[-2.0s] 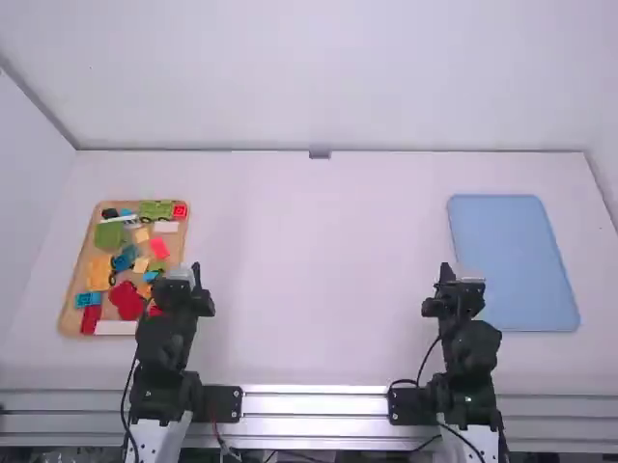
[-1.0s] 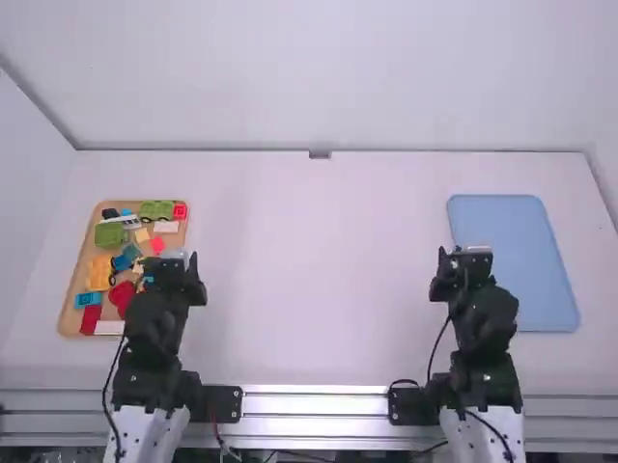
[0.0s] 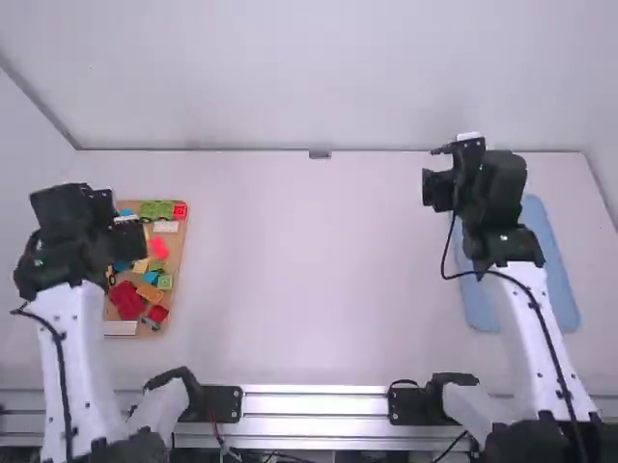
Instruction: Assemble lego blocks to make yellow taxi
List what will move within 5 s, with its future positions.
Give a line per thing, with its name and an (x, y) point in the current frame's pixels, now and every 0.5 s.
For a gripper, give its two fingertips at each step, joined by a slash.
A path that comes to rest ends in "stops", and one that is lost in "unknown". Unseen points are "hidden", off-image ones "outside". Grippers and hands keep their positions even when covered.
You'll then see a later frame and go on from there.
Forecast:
yellow lego car base with wheels: (100, 273) (100, 273) (100, 273) (100, 273) (100, 273) (100, 273) (101, 273) (102, 274) (135, 238) (180, 208) (239, 233)
robot's left gripper: (91, 243)/(136, 236) (47, 275)/(94, 266) (54, 272)/(96, 268) (76, 285)/(115, 280) (82, 281)/(112, 278) (85, 284)/(115, 280) (90, 282)/(118, 278) (95, 283)/(117, 279) (75, 257)/(99, 251) (190, 209)/(211, 219) (300, 242)/(306, 262)
robot's right gripper: (424, 169)/(465, 160) (415, 148)/(461, 137) (414, 148)/(460, 135) (414, 147)/(460, 135) (411, 148)/(456, 135) stops

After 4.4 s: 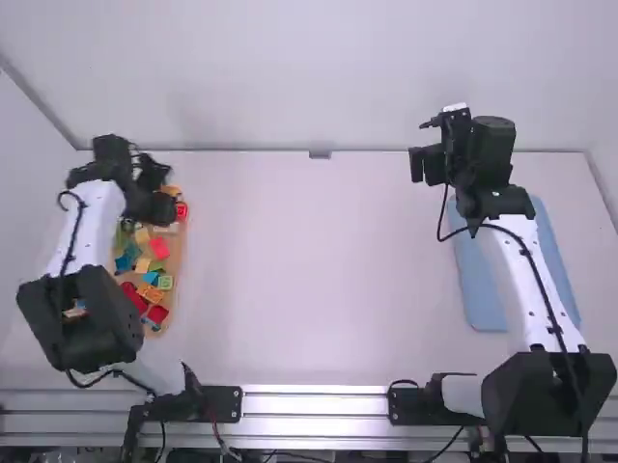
yellow lego car base with wheels: (168, 203) (227, 228) (286, 254) (322, 270) stops
robot's left gripper: (156, 210)/(179, 216) (287, 231)/(296, 250) (313, 257)/(314, 278) (313, 261)/(314, 282) (314, 242)/(318, 276) (242, 192)/(269, 220) (126, 220)/(168, 215) (80, 270)/(119, 250) (105, 255)/(144, 244) (119, 258)/(143, 256) (127, 264)/(142, 263)

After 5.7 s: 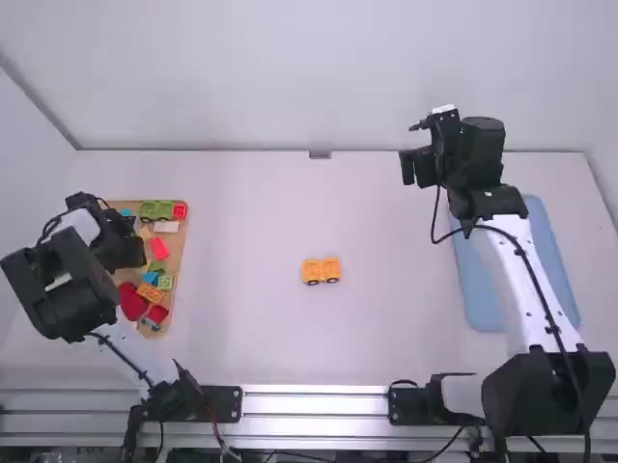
small yellow lego brick: (142, 264) (142, 264) (142, 264) hidden hidden (193, 238) (254, 242) (275, 264) (273, 265) (276, 268) (279, 271)
robot's left gripper: (131, 264)/(145, 263) (128, 265)/(144, 263) (134, 270)/(150, 268) (139, 269)/(152, 267) (138, 267)/(149, 265) (171, 237)/(183, 236) (255, 235)/(266, 234) (269, 271)/(276, 262) (271, 267)/(275, 257) (273, 271)/(277, 261) (277, 278)/(279, 267)

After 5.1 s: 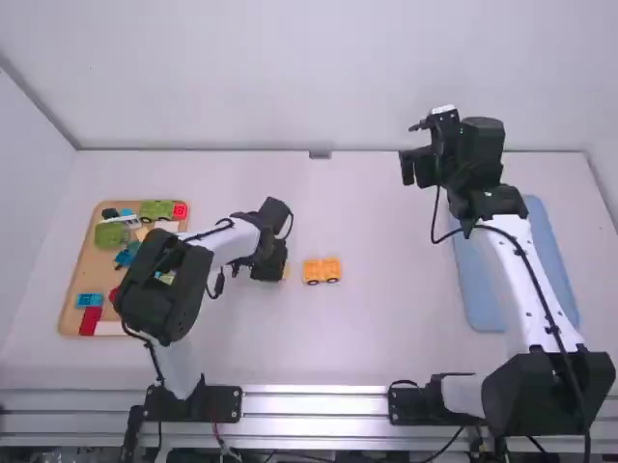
small yellow lego brick: (280, 272) (280, 273) (280, 273) (280, 273) (280, 273) (280, 273) (280, 273) (283, 272) (287, 271) (298, 261) (312, 263)
robot's left gripper: (277, 278)/(280, 267) (276, 290)/(284, 256) (255, 248)/(283, 219) (241, 199)/(275, 220) (264, 220)/(256, 256) (267, 226)/(268, 263) (275, 253)/(275, 287) (281, 261)/(279, 278) (288, 268)/(287, 278) (293, 251)/(293, 261) (316, 262)/(316, 273)
robot's right gripper: (401, 153)/(445, 139) (401, 155)/(445, 140) (400, 155)/(444, 141) (400, 156)/(444, 141) (400, 158)/(444, 145) (400, 156)/(444, 146) (391, 158)/(433, 147) (387, 165)/(428, 156) (387, 173)/(427, 164) (341, 226)/(361, 194) (338, 282)/(338, 247)

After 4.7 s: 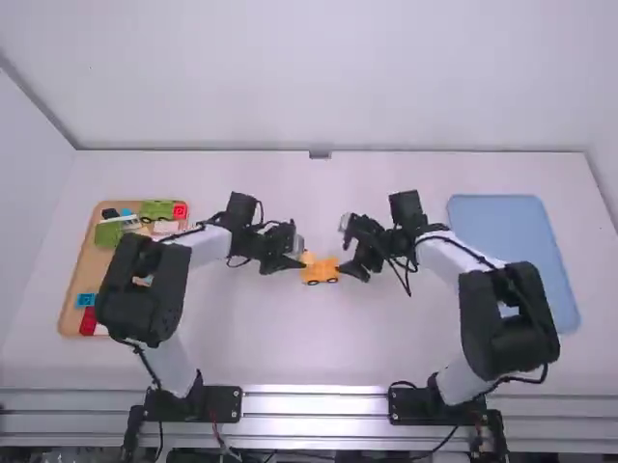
small yellow lego brick: (305, 258) (317, 265) (318, 270) (313, 267) (310, 267) (310, 267) (307, 255) (308, 264) (309, 269) stops
robot's left gripper: (306, 254)/(305, 265) (315, 261)/(316, 271) (315, 266)/(317, 276) (313, 265)/(314, 275) (308, 263)/(310, 273) (308, 262)/(310, 273) (306, 251)/(307, 262) (307, 261)/(308, 271) stops
robot's right gripper: (336, 268)/(345, 234) (337, 290)/(334, 255) (331, 285)/(329, 250) (319, 287)/(317, 254) (325, 283)/(325, 256) (323, 279)/(323, 262) (327, 274)/(328, 256) (327, 280)/(327, 261) stops

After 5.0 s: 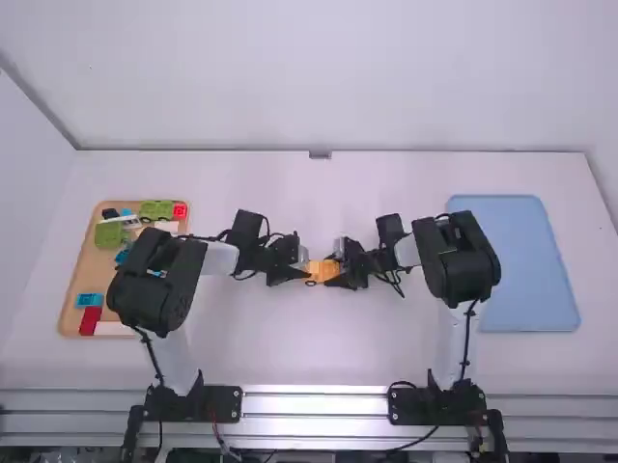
robot's left gripper: (310, 263)/(310, 275) (311, 257)/(312, 277) (310, 258)/(310, 259) (313, 265)/(313, 265) (314, 268)/(314, 268) (315, 266)/(315, 266) (314, 230)/(319, 261) (271, 206)/(292, 232) (266, 210)/(288, 231) (224, 219)/(257, 222) (146, 235)/(191, 219)
robot's right gripper: (325, 281)/(325, 263) (325, 281)/(325, 263) (325, 281)/(325, 263) (325, 281)/(325, 263) (326, 281)/(325, 263) (327, 280)/(327, 261) (325, 279)/(324, 261) (325, 273)/(326, 255) (334, 282)/(337, 250) (353, 266)/(364, 231) (344, 255)/(358, 218)

